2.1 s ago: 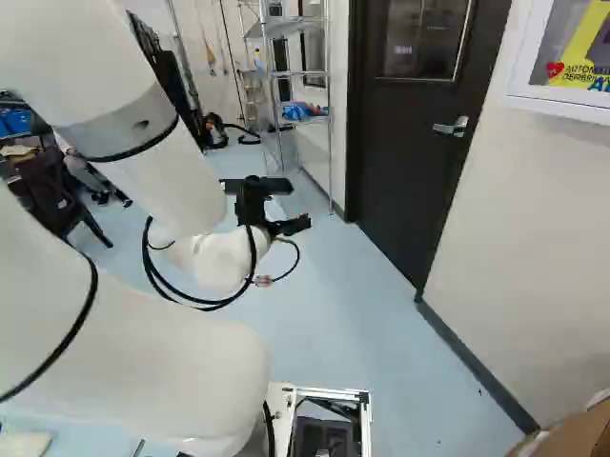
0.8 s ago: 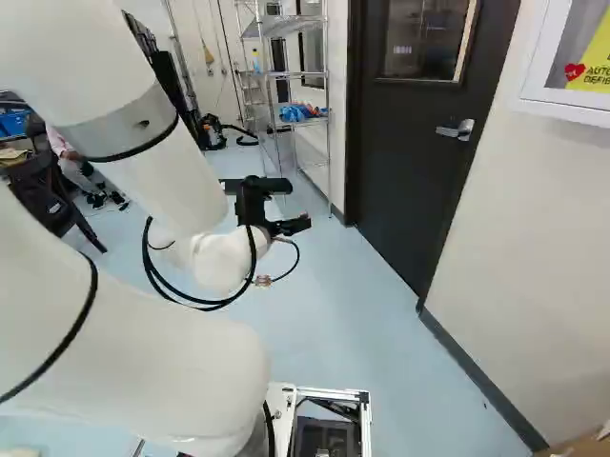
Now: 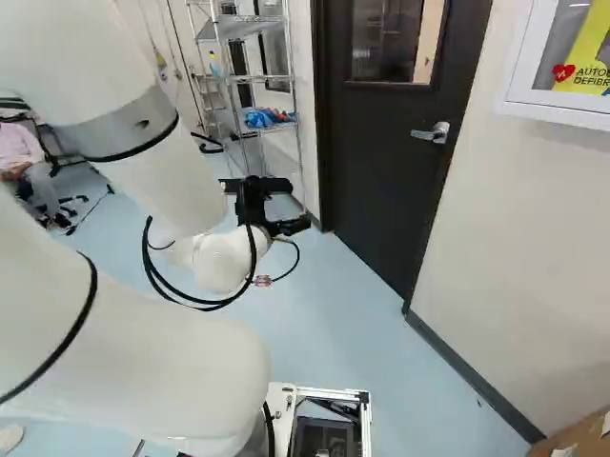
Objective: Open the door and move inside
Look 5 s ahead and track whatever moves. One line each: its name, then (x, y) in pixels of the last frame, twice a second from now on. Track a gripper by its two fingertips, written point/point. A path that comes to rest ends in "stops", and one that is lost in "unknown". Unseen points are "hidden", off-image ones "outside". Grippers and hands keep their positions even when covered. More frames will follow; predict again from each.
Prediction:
black door with window: (393, 121) (370, 123) (347, 125) (324, 127) (302, 130) (280, 134) (259, 138) (249, 141) stops
black robot gripper: (304, 216)/(310, 223) (304, 216)/(310, 223) (304, 216)/(310, 223) (304, 216)/(310, 223) (304, 216)/(310, 223) (304, 216)/(310, 223) (304, 216)/(310, 223) (304, 216)/(310, 223) (304, 215)/(310, 222) (304, 203)/(310, 209) (304, 189)/(310, 196)

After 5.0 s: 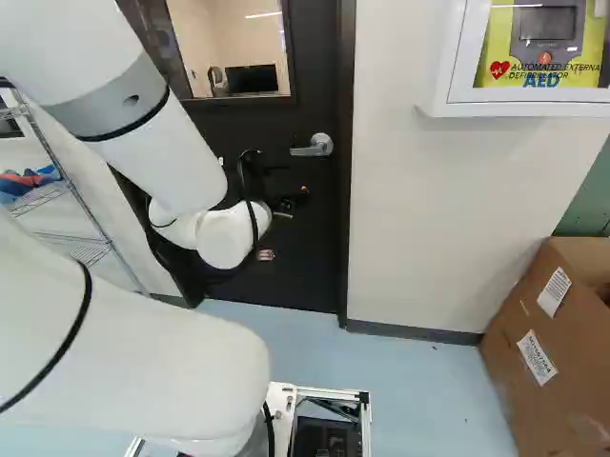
black robot gripper: (304, 189)/(310, 196) (304, 176)/(310, 183) (303, 162)/(309, 169) (302, 146)/(308, 152) (302, 131)/(308, 138) (302, 129)/(308, 135) (302, 131)/(308, 138) (301, 136)/(307, 142) (303, 144)/(308, 151) (305, 157)/(311, 163) (309, 168)/(315, 173)

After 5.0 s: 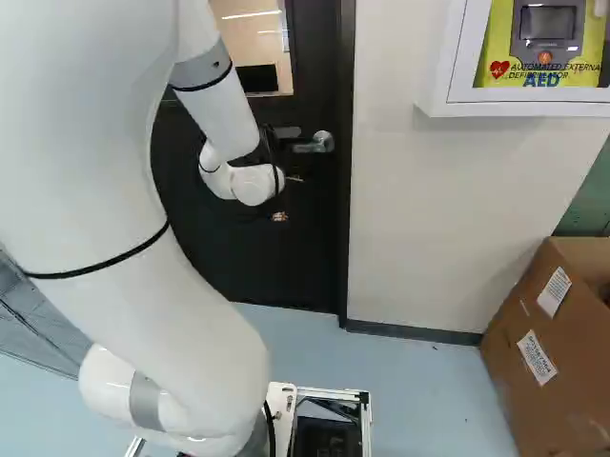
black robot gripper: (309, 168)/(315, 173) (312, 170)/(318, 176) (315, 173)/(321, 178) (313, 172)/(319, 178) (310, 172)/(315, 177) (305, 171)/(310, 175) (300, 169)/(306, 173) stops

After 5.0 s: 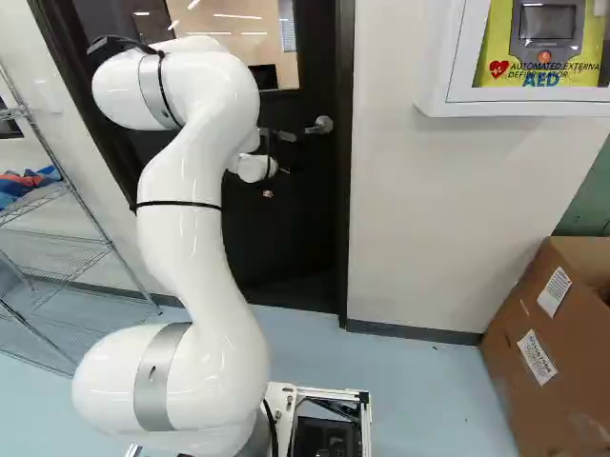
black robot gripper: (296, 167)/(302, 171) (296, 168)/(302, 173) (296, 171)/(301, 176) (296, 174)/(302, 179) (299, 178)/(304, 184) (298, 183)/(303, 189) (294, 189)/(300, 195) (291, 196)/(297, 202) stops

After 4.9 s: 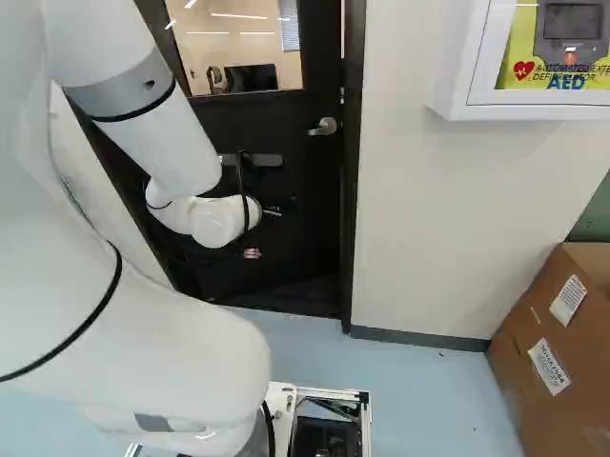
black door with window: (248, 132) (242, 137) (216, 145) (208, 150) (195, 157) (189, 161) (192, 164) (192, 164) (190, 163) (180, 160) (170, 157)
black robot gripper: (291, 199)/(296, 205) (291, 199)/(296, 205) (291, 199)/(296, 205) (291, 199)/(296, 205) (291, 199)/(296, 205) (291, 199)/(296, 205) (289, 198)/(295, 203) (285, 195)/(290, 200) (279, 191)/(285, 197) (270, 186)/(276, 192) (261, 181)/(267, 187)

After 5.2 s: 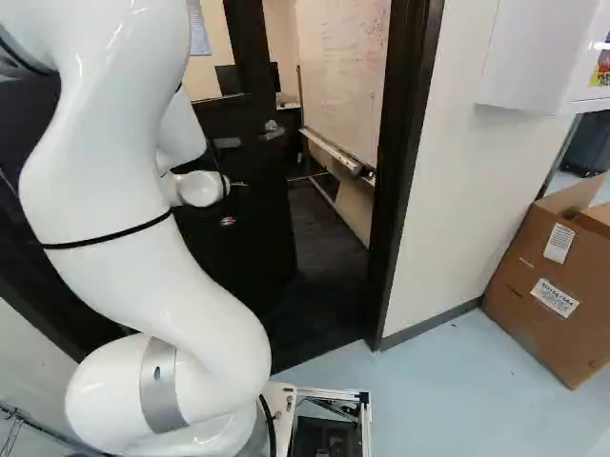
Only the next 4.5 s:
black door with window: (166, 155) (155, 153) (144, 151) (132, 150) (118, 151) (105, 152) (99, 152) (97, 152) (96, 153) (90, 153)
black robot gripper: (257, 179)/(263, 185) (245, 177)/(251, 182) (234, 175)/(240, 181) (222, 174)/(228, 179) (212, 173)/(217, 178) (204, 172)/(210, 177) (202, 172)/(208, 177) (200, 172)/(205, 177) (196, 171)/(202, 176) (192, 171)/(197, 176)

